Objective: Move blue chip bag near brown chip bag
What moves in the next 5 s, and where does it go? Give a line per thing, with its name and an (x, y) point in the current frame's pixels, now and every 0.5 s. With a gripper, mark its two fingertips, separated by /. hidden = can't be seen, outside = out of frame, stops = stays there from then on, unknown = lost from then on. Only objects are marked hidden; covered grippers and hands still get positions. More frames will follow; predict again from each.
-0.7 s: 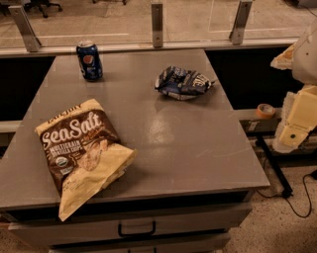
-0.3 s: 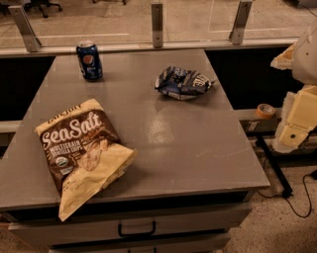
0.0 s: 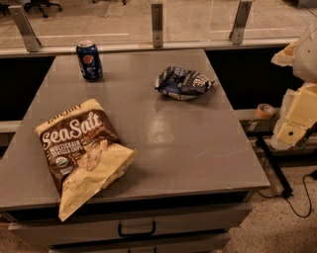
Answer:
blue chip bag: (183, 83) (183, 83) (183, 83) (183, 83) (183, 83) (183, 83) (180, 83) (176, 83) (173, 85) (163, 90) (158, 92)
robot gripper: (277, 145)/(273, 60) (246, 123)/(254, 49) (215, 99)/(238, 39) (214, 94)/(239, 32) (202, 99)/(225, 40) (188, 103)/(206, 55) (182, 99)/(192, 72) (182, 94)/(188, 79) (183, 90)/(187, 80) (175, 93)/(180, 82) (170, 96)/(175, 85)

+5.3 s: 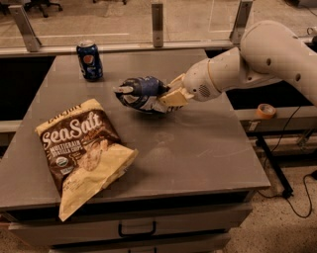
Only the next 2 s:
blue chip bag: (146, 95) (132, 98) (125, 104) (123, 113) (128, 123)
robot gripper: (159, 99)/(164, 89) (146, 102)/(152, 91) (138, 107)/(144, 93) (136, 115)/(146, 90) (143, 126)/(165, 79)

